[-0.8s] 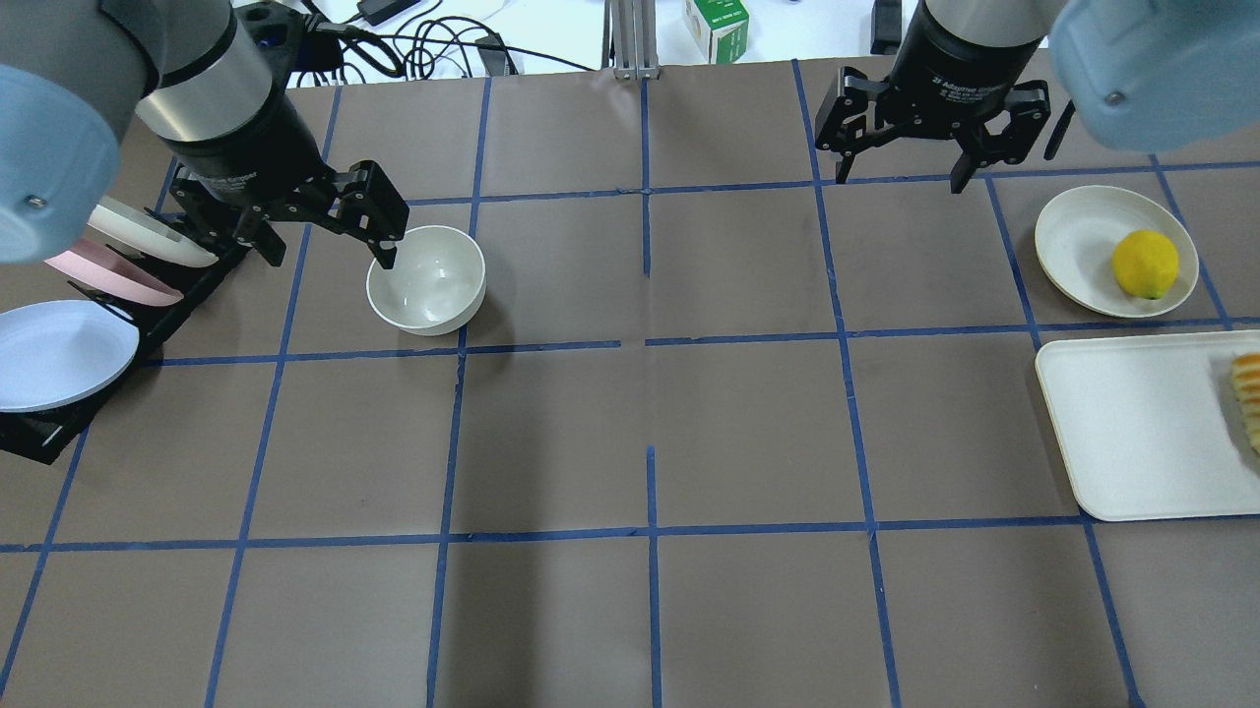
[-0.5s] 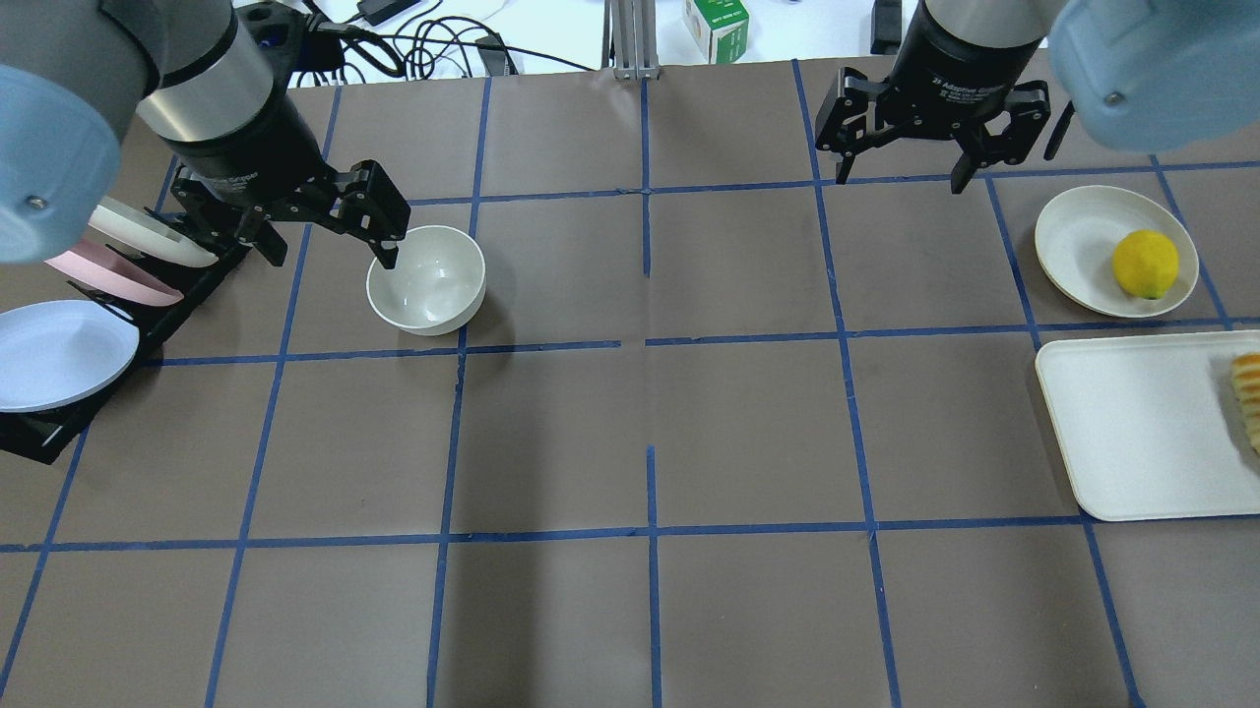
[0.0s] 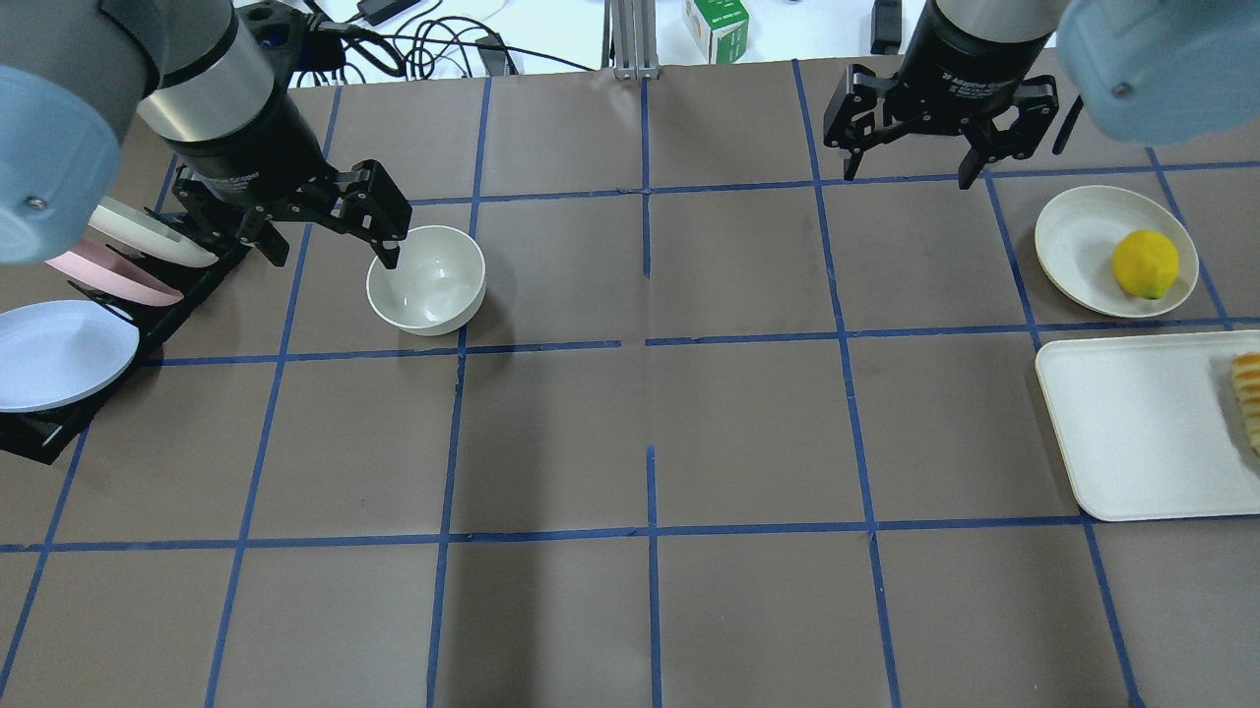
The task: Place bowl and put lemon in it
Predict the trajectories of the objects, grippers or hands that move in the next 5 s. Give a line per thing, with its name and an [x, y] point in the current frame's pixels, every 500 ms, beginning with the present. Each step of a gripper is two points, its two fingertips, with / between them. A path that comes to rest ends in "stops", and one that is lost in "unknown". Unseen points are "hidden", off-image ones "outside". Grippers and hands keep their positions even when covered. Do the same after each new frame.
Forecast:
white bowl: [425, 279] [425, 279] [425, 279] [425, 279] [425, 279] [425, 279] [425, 279] [425, 279] [425, 279] [428, 274] [449, 255]
yellow lemon: [1146, 264] [1146, 264] [1146, 264] [1146, 264] [1146, 264] [1147, 262] [1160, 251] [1167, 211] [1090, 186] [908, 188] [810, 196]
robot's left gripper: [291, 257]/[391, 259] [291, 258]/[392, 259] [292, 259]/[393, 259] [291, 256]/[390, 257] [288, 255]/[387, 256] [261, 238]/[356, 236] [251, 217]/[329, 219] [318, 244]/[381, 245] [352, 272]/[405, 272] [391, 281]/[407, 281] [402, 263]/[402, 263]
robot's right gripper: [855, 172]/[960, 180] [1041, 144]/[1147, 147] [1151, 183]/[1240, 177] [1131, 243]/[1203, 238] [1105, 269]/[1172, 265] [1100, 278]/[1159, 275] [1123, 258]/[1166, 255] [1155, 212]/[1209, 212] [1047, 193]/[1110, 196] [839, 200]/[901, 209] [772, 202]/[832, 213]

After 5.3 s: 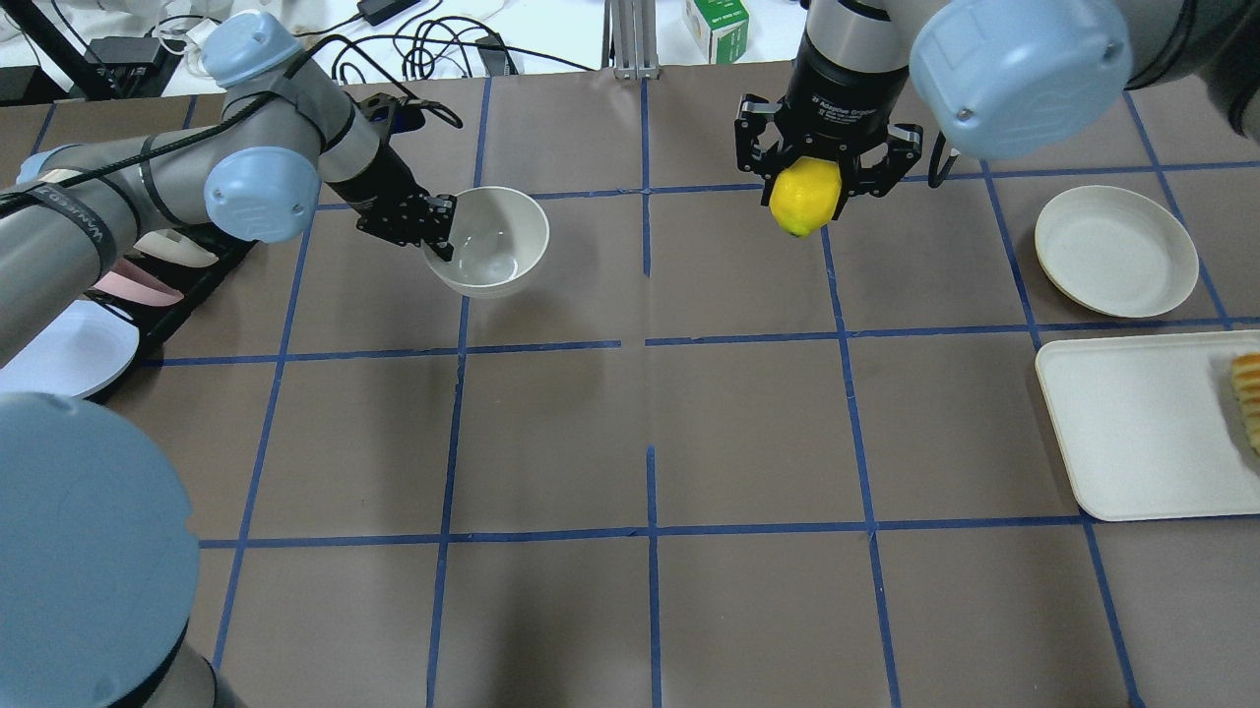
white bowl: [486, 242] [637, 287] [647, 302] [644, 315] stops
yellow lemon: [805, 195] [787, 209] [755, 220] [722, 230] [689, 263] [657, 296] [652, 309] [653, 319] stops
robot's left gripper: [451, 255]/[451, 255] [589, 294]/[589, 294] [617, 327]/[617, 327] [596, 320]/[599, 320] [546, 302]/[596, 294] [422, 234]/[498, 227] [319, 203]/[409, 202] [292, 230]/[390, 230] [285, 247]/[385, 248] [286, 262]/[386, 263] [281, 274]/[381, 275]
robot's right gripper: [769, 201]/[829, 213] [758, 211]/[817, 224] [726, 226]/[783, 239] [693, 236]/[747, 246] [643, 271]/[692, 275] [629, 303]/[676, 304] [627, 317]/[671, 317] [621, 330]/[687, 331] [641, 262]/[717, 265] [748, 235]/[847, 249] [837, 213]/[942, 226]

